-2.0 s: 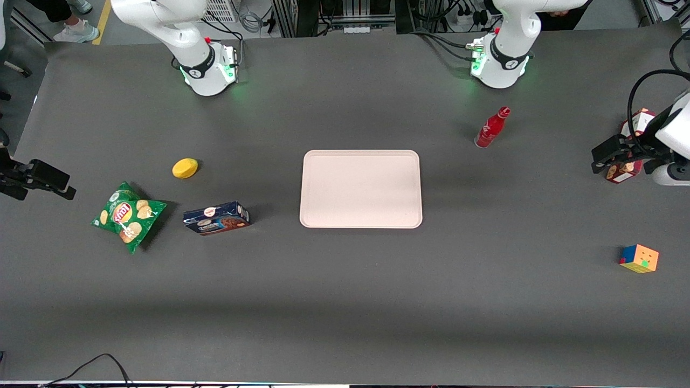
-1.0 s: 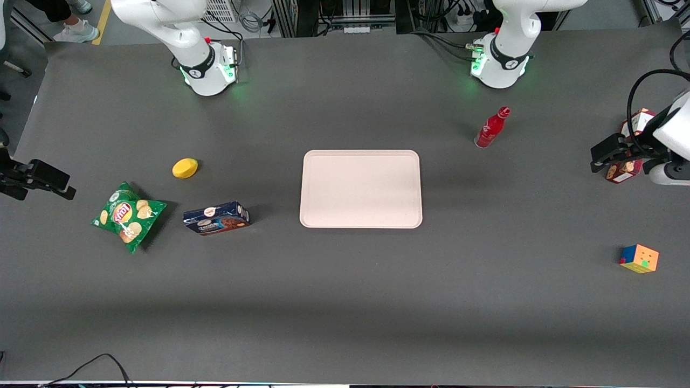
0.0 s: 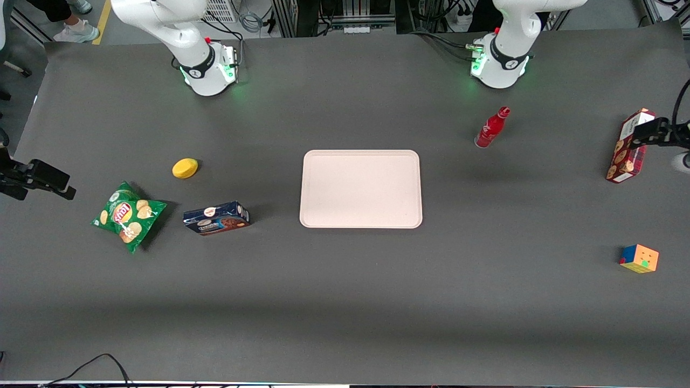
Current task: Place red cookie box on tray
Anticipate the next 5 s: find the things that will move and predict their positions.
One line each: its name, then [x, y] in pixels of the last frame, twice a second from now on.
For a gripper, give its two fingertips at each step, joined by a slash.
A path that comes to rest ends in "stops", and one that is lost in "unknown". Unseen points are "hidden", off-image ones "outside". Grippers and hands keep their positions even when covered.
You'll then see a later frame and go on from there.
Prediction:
gripper: [633, 145]/[679, 158] [667, 131]/outside [662, 119]/outside [642, 124]/[676, 134] [633, 125]/[665, 135] [629, 127]/[660, 137] [620, 130]/[649, 141] [615, 132]/[642, 144] [623, 138]/[634, 143] [645, 150]/[652, 152] outside

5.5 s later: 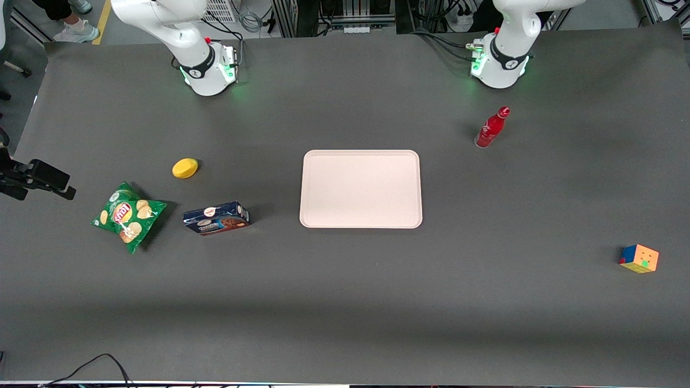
red cookie box: hidden hidden [596, 166] [557, 165] [485, 164] [439, 167] [418, 176] [397, 185] stops
gripper: outside outside [631, 157]/[640, 159] [542, 155]/[551, 156] [473, 151]/[482, 152] [428, 167]/[435, 166] [401, 172]/[408, 171] [389, 179]/[395, 179] [391, 180]/[397, 179] [391, 178]/[397, 178] [385, 178]/[407, 178]

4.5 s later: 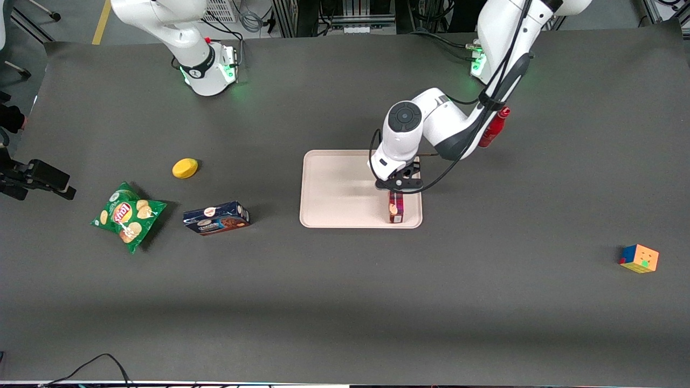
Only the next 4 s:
gripper: [391, 178]/[397, 178] [385, 178]/[407, 178] [382, 179]/[410, 178] [387, 170]/[422, 167] [464, 159]/[508, 161] [577, 157]/[627, 159] [611, 149]/[660, 149] [603, 148]/[651, 150] [583, 149]/[627, 153]

